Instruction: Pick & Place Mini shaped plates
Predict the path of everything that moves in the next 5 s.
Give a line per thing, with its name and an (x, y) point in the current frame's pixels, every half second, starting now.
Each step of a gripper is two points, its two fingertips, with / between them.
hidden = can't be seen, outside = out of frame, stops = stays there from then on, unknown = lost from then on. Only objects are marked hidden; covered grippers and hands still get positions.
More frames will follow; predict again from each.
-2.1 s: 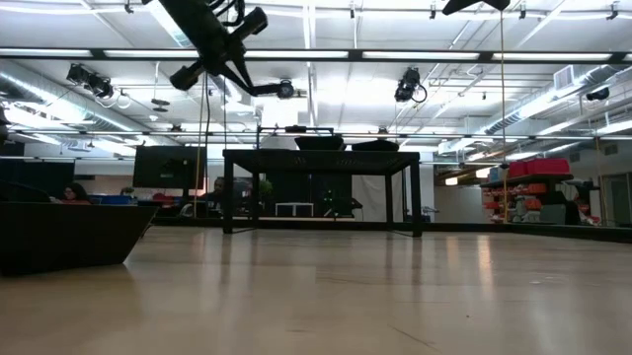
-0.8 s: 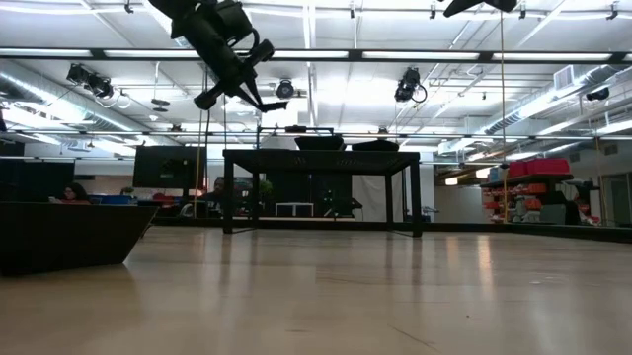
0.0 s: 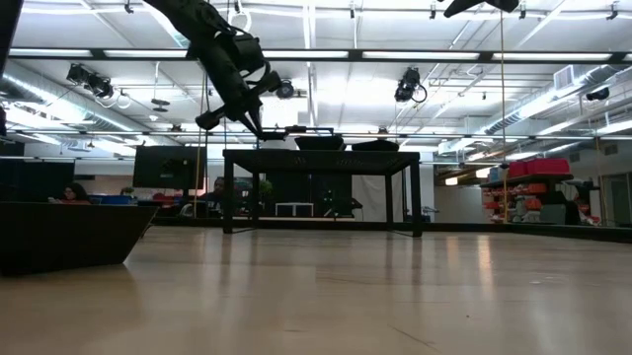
small black plate: (273, 136) (273, 136) (274, 146) stops
robot's left gripper: (262, 138)/(263, 138) (262, 140)/(263, 139) (262, 147)/(263, 147) (262, 148)/(266, 145) (257, 147)/(266, 141) (220, 121)/(229, 116) (187, 113)/(196, 108) (126, 149)/(137, 144) (90, 191)/(115, 186) (82, 226)/(110, 222) (83, 235)/(111, 229)
robot's right gripper: (437, 2)/(444, 16) (437, 2)/(444, 16) (437, 2)/(444, 16) (437, 3)/(444, 17) (437, 3)/(444, 17) (437, 3)/(444, 17) (436, 1)/(444, 16) (436, 1)/(444, 16) (431, 8)/(438, 22) (428, 13)/(436, 26) (428, 13)/(436, 26)

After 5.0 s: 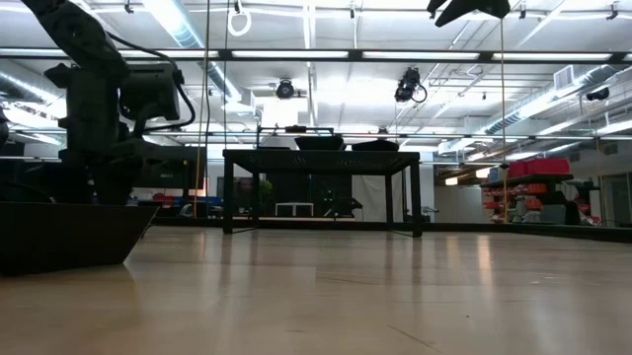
small black plate: (122, 231) (122, 231) (123, 231) (124, 231) (124, 231) (140, 210) (160, 185) (187, 153) (243, 92) (263, 102) (274, 126)
robot's left gripper: (83, 235)/(111, 229) (91, 232)/(115, 225) (94, 231)/(108, 227) (94, 230)/(101, 228) (91, 229)/(92, 229) (89, 228)/(90, 228) (122, 202)/(122, 202) (166, 138)/(166, 138) (227, 91)/(227, 91) (250, 100)/(250, 100) (262, 128)/(262, 128)

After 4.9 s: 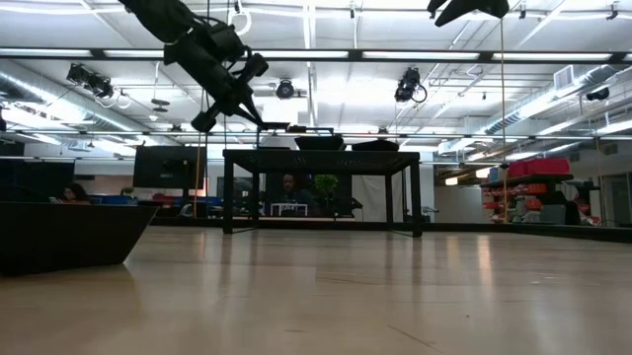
small black plate: (275, 125) (273, 128) (274, 139) (275, 142) (275, 147) stops
robot's left gripper: (263, 125)/(263, 125) (261, 128)/(261, 128) (264, 138)/(264, 138) (263, 142)/(264, 142) (260, 146)/(266, 139) (253, 137)/(261, 130) (220, 106)/(228, 99) (204, 90)/(212, 80) (169, 64)/(186, 37) (103, 34)/outside (75, 120)/(85, 100)

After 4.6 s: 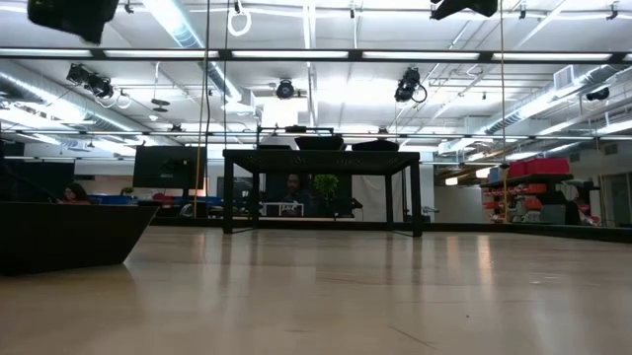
black angular dish: (61, 237) (61, 237) (61, 237) (55, 237) (49, 237) (49, 232) (89, 200) (214, 128) (273, 77) (318, 42) (332, 60)
robot's left gripper: (91, 42)/(101, 2) (69, 135)/(78, 119) (58, 189)/(65, 188) (36, 227)/(43, 228) (40, 228)/(43, 228) (32, 223)/(32, 223) (83, 183)/(84, 182) (205, 126)/(206, 126) (291, 75)/(292, 74) (298, 52)/(298, 51) (320, 66)/(320, 65)

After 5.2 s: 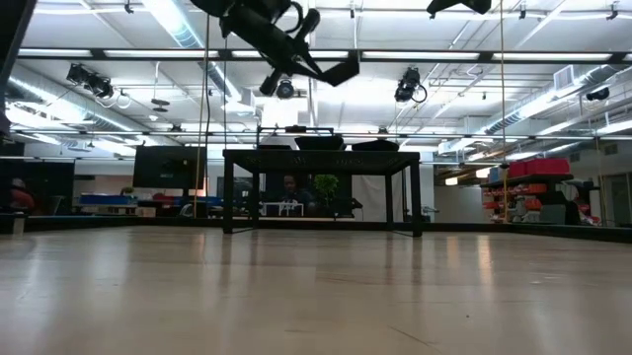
black angular dish: (341, 71) (328, 108) (325, 115) (323, 121) (322, 128) (320, 139) stops
robot's left gripper: (326, 79)/(327, 79) (311, 114)/(312, 114) (305, 120)/(305, 119) (306, 125)/(307, 125) (306, 126)/(307, 125) (302, 129)/(310, 123) (303, 113)/(312, 104) (267, 78)/(275, 71) (235, 63)/(236, 55) (142, 85)/(124, 73) outside

